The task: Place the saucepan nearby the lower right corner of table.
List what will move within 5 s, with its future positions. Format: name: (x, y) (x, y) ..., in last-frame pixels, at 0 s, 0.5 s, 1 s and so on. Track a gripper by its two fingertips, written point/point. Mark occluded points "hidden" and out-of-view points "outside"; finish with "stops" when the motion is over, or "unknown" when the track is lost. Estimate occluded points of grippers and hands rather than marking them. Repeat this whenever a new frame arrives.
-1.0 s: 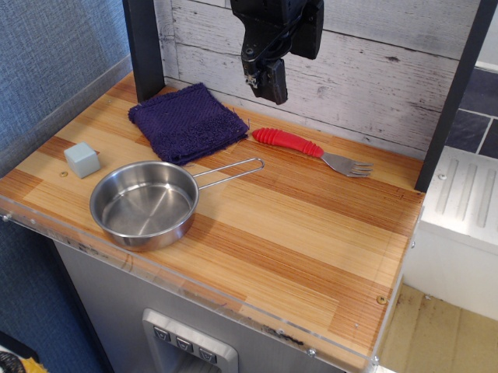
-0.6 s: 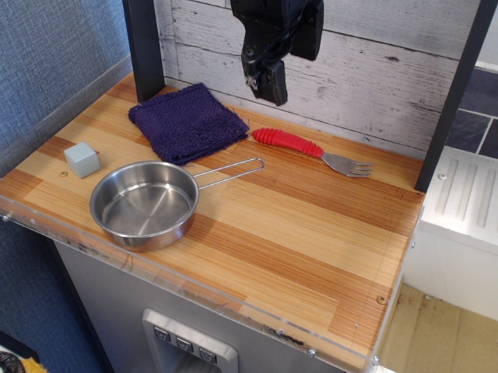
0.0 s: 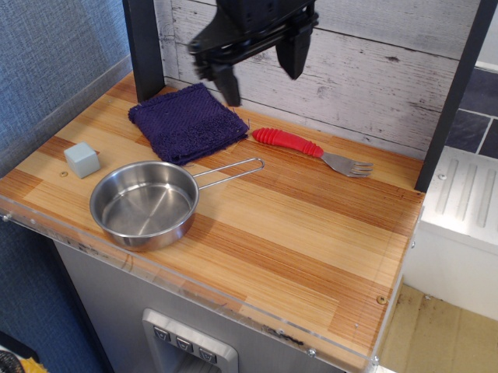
steel saucepan with wire handle: (149, 204) (149, 204) (149, 204) (149, 204) (149, 204) (140, 204) (135, 201) (151, 185) (199, 137) (279, 168) (329, 221)
black robot gripper: (235, 106)/(294, 78) (204, 158)/(272, 155) (178, 183)/(241, 194) (166, 205)/(224, 221) (157, 216)/(206, 230) (159, 220)/(188, 228) (169, 214)/(181, 219) (187, 195)/(198, 199) (238, 151)/(249, 155) (312, 188)/(322, 196) (355, 246)/(366, 257)

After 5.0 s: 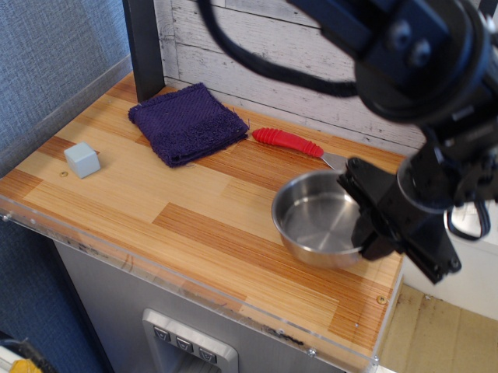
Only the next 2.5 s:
steel saucepan with wire handle: (329, 221) (329, 242) (318, 245) stops
black robot gripper: (355, 246)/(366, 257) (350, 270)/(361, 285) (333, 272)/(352, 291) (320, 245)/(369, 290) (319, 202)/(383, 231) (313, 180)/(382, 200)

